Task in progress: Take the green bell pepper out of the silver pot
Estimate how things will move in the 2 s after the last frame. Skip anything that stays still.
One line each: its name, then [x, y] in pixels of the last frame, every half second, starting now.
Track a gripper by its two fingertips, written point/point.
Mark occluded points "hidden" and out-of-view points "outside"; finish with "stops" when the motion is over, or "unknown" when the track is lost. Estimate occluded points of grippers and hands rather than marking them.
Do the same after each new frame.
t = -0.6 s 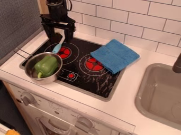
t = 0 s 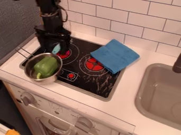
green bell pepper: [46, 67] [43, 68] [44, 67] [60, 73] [77, 79]
silver pot: [43, 68] [43, 69] [45, 68] [46, 68] [47, 67]
black robot gripper: [45, 51]/[63, 54] [34, 64]/[53, 67] [35, 67]/[54, 70] [52, 72]/[70, 77] [69, 77]/[86, 84]

